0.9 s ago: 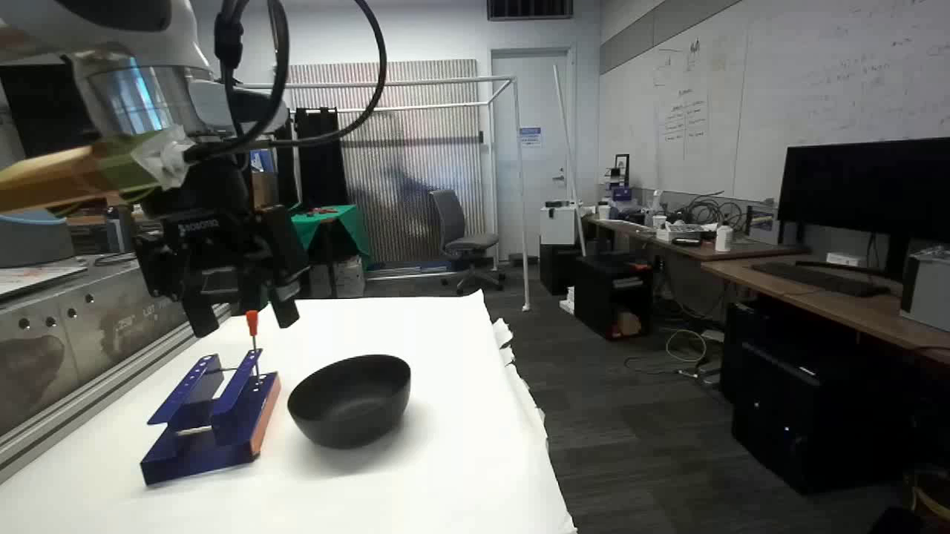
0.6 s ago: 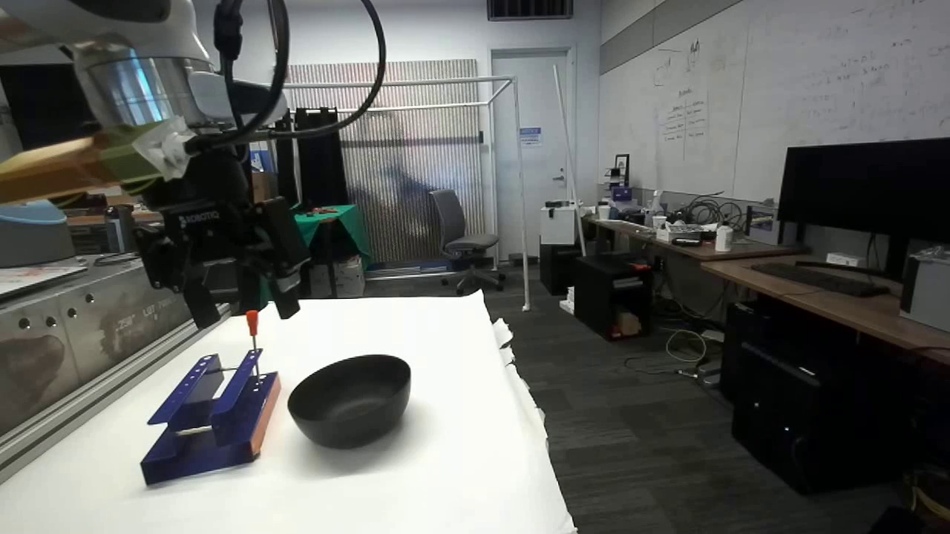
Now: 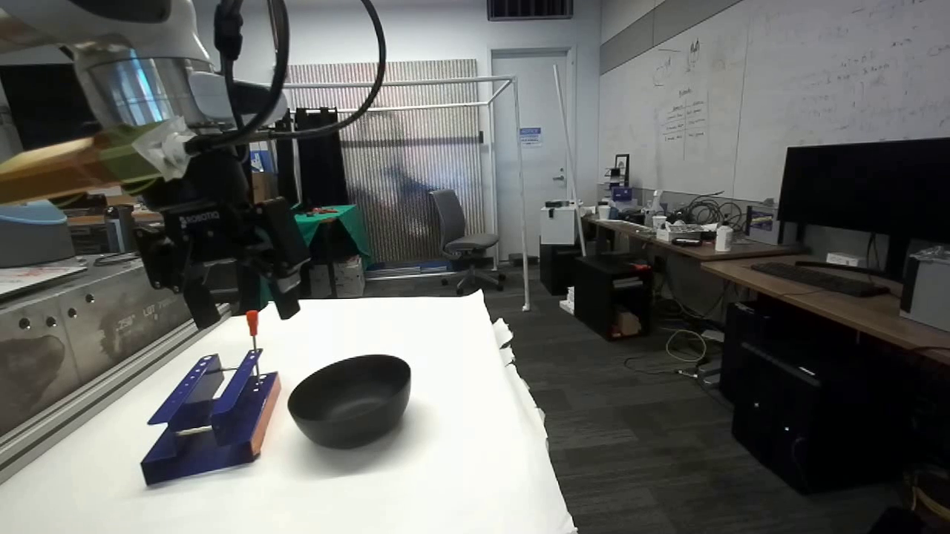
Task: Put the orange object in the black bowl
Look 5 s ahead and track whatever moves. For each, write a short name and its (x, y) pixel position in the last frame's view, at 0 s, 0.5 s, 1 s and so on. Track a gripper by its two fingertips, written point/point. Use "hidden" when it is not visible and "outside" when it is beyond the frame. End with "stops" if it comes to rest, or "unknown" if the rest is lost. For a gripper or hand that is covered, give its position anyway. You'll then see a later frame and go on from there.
orange T-handle hex key: (254, 343) (254, 343) (254, 343) (254, 343) (254, 343) (254, 343) (259, 340) (256, 325) (279, 304) (308, 281) (337, 301)
gripper: (289, 315)/(214, 324) (300, 259)/(236, 277) (277, 270)/(217, 286) (270, 294)/(215, 307) (275, 312)/(220, 328) (276, 317)/(231, 331) (266, 325)/(252, 330) (264, 314)/(252, 318) (259, 269)/(247, 274) (298, 246)/(288, 252) (338, 289)/(328, 294)

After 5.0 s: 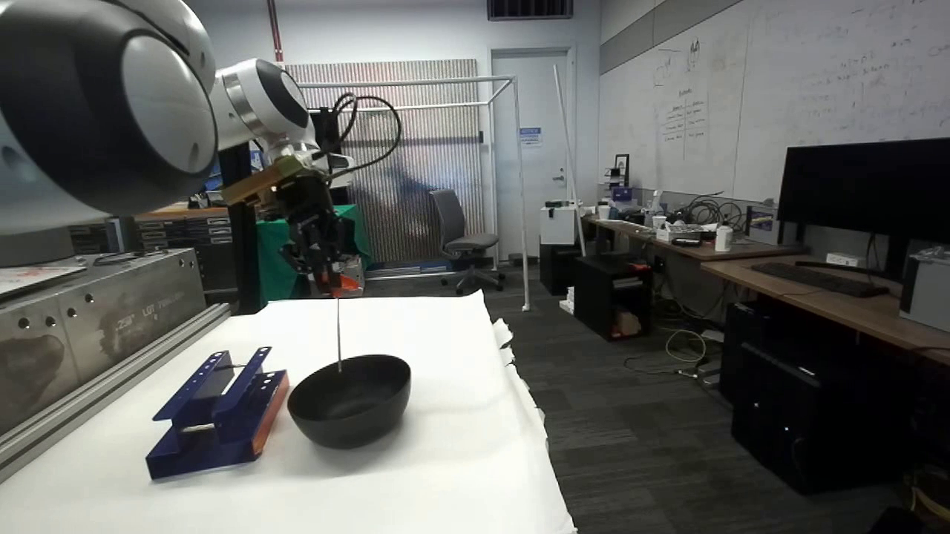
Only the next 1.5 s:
orange T-handle hex key: (337, 301) (330, 314) (335, 330) (347, 346)
gripper: (338, 289)/(328, 294) (321, 307)/(312, 309) (341, 318)/(334, 319) (348, 342)/(339, 343)

